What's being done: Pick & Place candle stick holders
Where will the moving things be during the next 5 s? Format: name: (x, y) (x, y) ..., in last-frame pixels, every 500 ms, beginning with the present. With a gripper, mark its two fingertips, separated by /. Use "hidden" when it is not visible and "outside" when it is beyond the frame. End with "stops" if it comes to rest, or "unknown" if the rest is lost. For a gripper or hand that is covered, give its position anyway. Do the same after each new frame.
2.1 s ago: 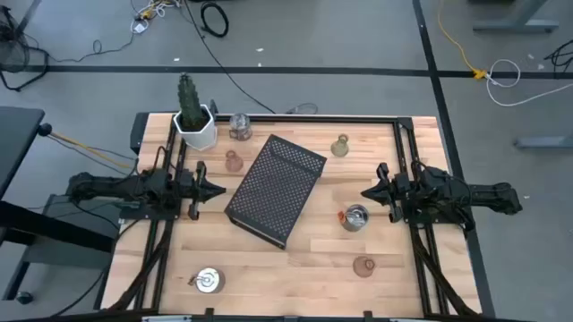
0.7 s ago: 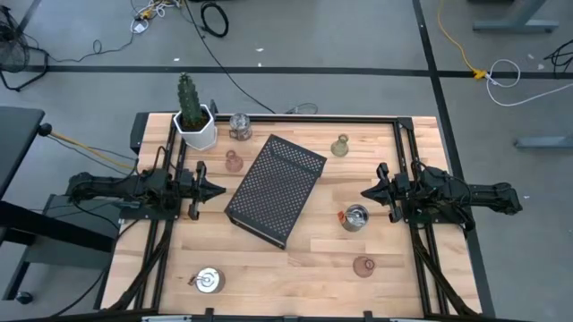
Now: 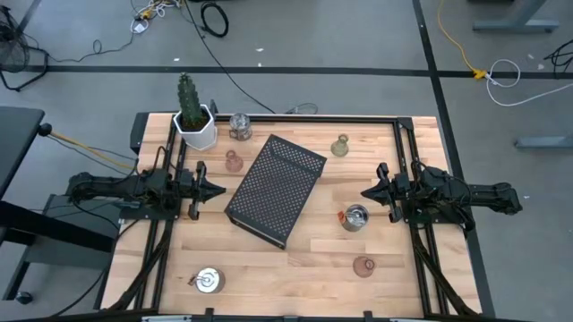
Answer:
robot's left gripper: (226, 190)/(226, 191) (226, 190)/(226, 191) (226, 190)/(226, 191) (226, 190)/(226, 191) (226, 190)/(226, 191) (226, 190)/(226, 191) (226, 190)/(226, 191) (226, 190)/(226, 191) (226, 190)/(226, 191) (220, 186)/(220, 187) (207, 192)/(207, 192)

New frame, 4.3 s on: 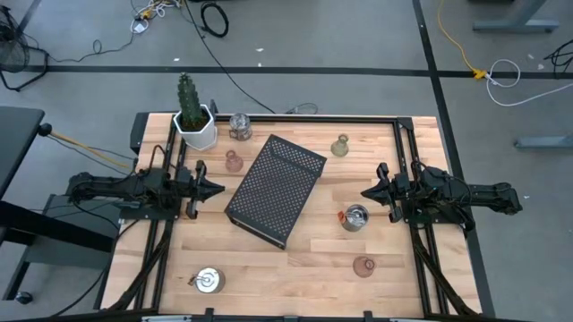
robot's left gripper: (225, 188)/(225, 189) (213, 189)/(213, 189) (204, 190)/(204, 190) (207, 197)/(207, 197) (213, 200)/(213, 200) (212, 197)/(212, 197) (218, 206)/(218, 206) (212, 233)/(212, 234) (193, 262)/(193, 262) (180, 280)/(178, 282) (188, 278)/(179, 284)

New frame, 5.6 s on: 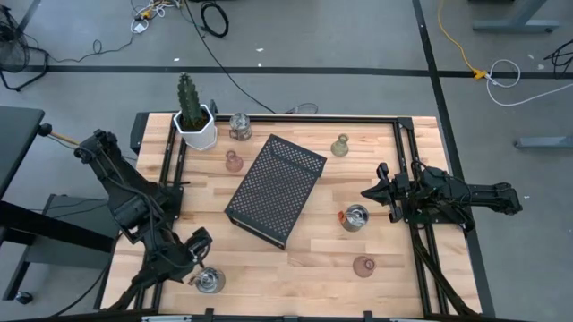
robot's left gripper: (202, 268)/(183, 283) (214, 263)/(190, 283) (220, 262)/(196, 281) (215, 268)/(191, 286) (214, 272)/(191, 292) (216, 271)/(196, 292) (222, 271)/(202, 294) (219, 277)/(198, 299) (218, 279)/(196, 300) (220, 277)/(198, 297) (221, 274)/(201, 294)

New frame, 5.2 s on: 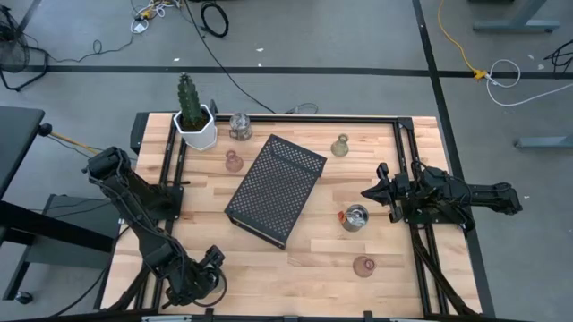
silver metal can with handle: (209, 281) (210, 281) (211, 281) (211, 281) (212, 281) (212, 281) (212, 281) (212, 281) (220, 268) (234, 239) (242, 213)
robot's left gripper: (221, 273)/(200, 294) (220, 272)/(199, 292) (221, 271)/(201, 291) (220, 272)/(200, 292) (220, 272)/(201, 292) (220, 273)/(201, 291) (220, 273)/(201, 291) (219, 275)/(199, 294) (225, 258)/(207, 282) (237, 223)/(226, 249) (247, 195)/(242, 220)

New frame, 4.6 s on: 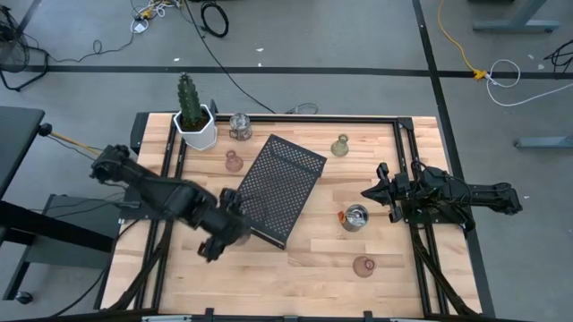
silver metal can with handle: (237, 233) (244, 208) (246, 198) (247, 200) stops
robot's left gripper: (240, 217)/(230, 243) (247, 190)/(244, 215) (248, 182)/(246, 206) (246, 185)/(245, 209) (252, 188)/(250, 213) stops

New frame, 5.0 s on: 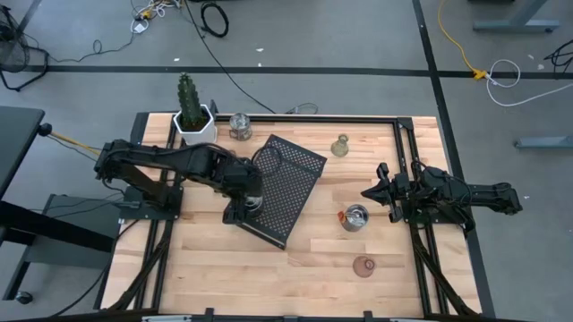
robot's left gripper: (253, 186)/(250, 212) (247, 180)/(243, 208) (244, 170)/(241, 198) (237, 146)/(239, 173) (230, 137)/(235, 163) (220, 136)/(227, 160) (216, 137)/(229, 155) (219, 139)/(234, 154) (222, 140)/(237, 154) (225, 148)/(240, 161) (227, 149)/(241, 163)

